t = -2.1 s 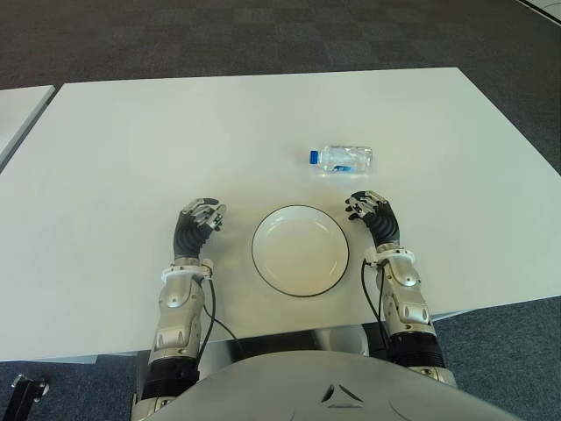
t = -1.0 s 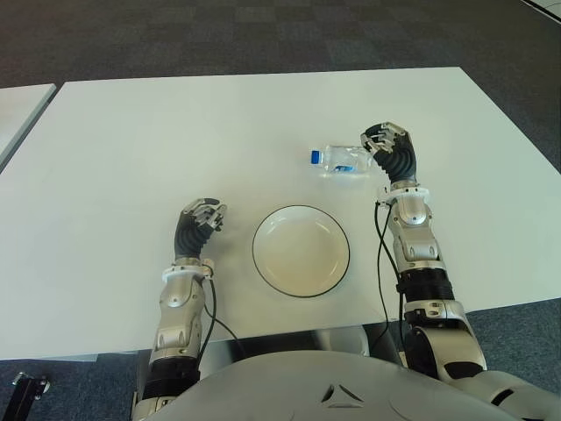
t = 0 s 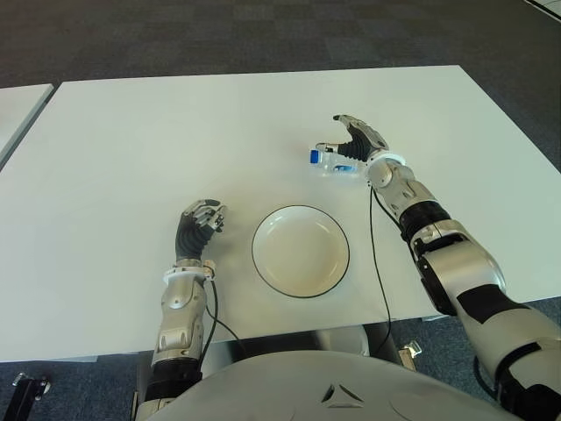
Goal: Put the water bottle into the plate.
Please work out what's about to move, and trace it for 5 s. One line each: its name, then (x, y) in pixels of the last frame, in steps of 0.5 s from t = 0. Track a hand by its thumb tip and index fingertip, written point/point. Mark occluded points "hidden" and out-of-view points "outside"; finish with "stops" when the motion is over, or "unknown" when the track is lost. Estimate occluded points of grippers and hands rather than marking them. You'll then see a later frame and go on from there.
clear water bottle with blue cap: (343, 159) (343, 159) (343, 167) (343, 172) (344, 175) (345, 172) (346, 172) (347, 168) (348, 164) (344, 160) (327, 154)
right robot hand: (316, 146)/(334, 118) (319, 163)/(335, 139) (322, 174)/(338, 151) (323, 183)/(340, 157) (328, 189)/(342, 158) (334, 190)/(350, 156) (334, 189)/(350, 155) (333, 183)/(351, 153) (331, 177)/(352, 151) (327, 172)/(349, 148) (311, 170)/(331, 140)

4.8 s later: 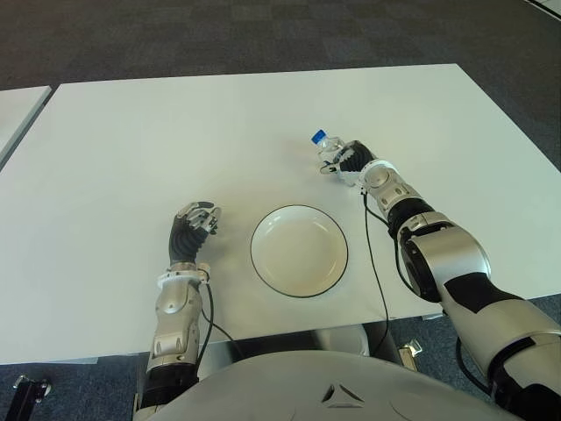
clear water bottle with blue cap: (338, 158) (309, 148) (296, 170) (286, 199) (288, 239) (292, 243) stops
right robot hand: (321, 171)/(343, 146) (295, 168)/(314, 131) (290, 196)/(293, 150) (289, 229)/(273, 179) (303, 266)/(278, 221) (309, 267)/(282, 223) (307, 266)/(280, 221) (305, 264)/(278, 219) (303, 265)/(278, 219) (295, 270)/(281, 220) (293, 270)/(281, 221)

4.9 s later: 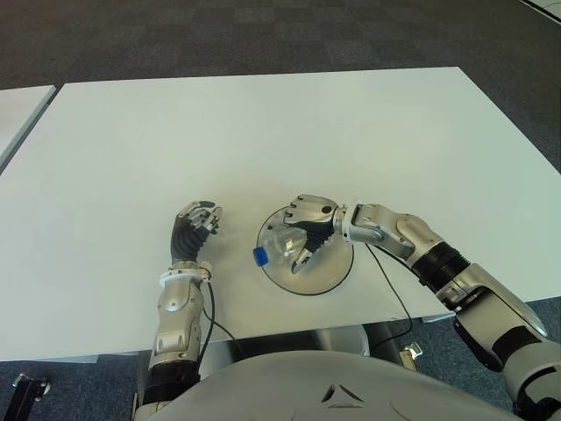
clear water bottle with blue cap: (292, 242) (295, 242) (297, 242) (301, 243) stops
right robot hand: (294, 271)/(283, 222) (291, 263)/(271, 216) (293, 250)/(265, 200) (297, 230)/(272, 173) (311, 200)/(304, 134) (336, 165)/(360, 99) (351, 161)/(393, 102) (367, 173)/(400, 130) (366, 192)/(387, 160) (360, 200)/(373, 179) (359, 200)/(368, 184)

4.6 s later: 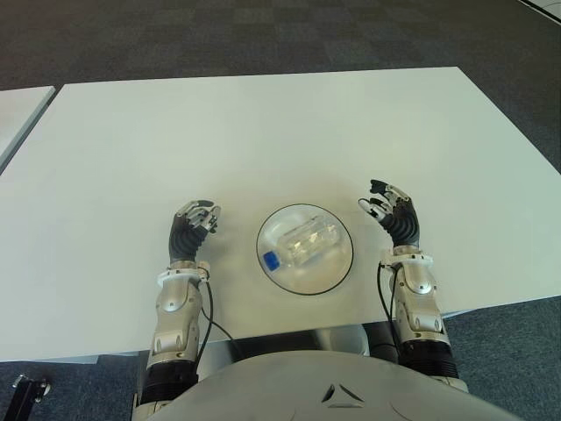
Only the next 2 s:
right robot hand: (359, 202)/(371, 182) (359, 200)/(367, 185) (359, 198)/(363, 188) (359, 197)/(361, 189) (357, 200)/(359, 193)

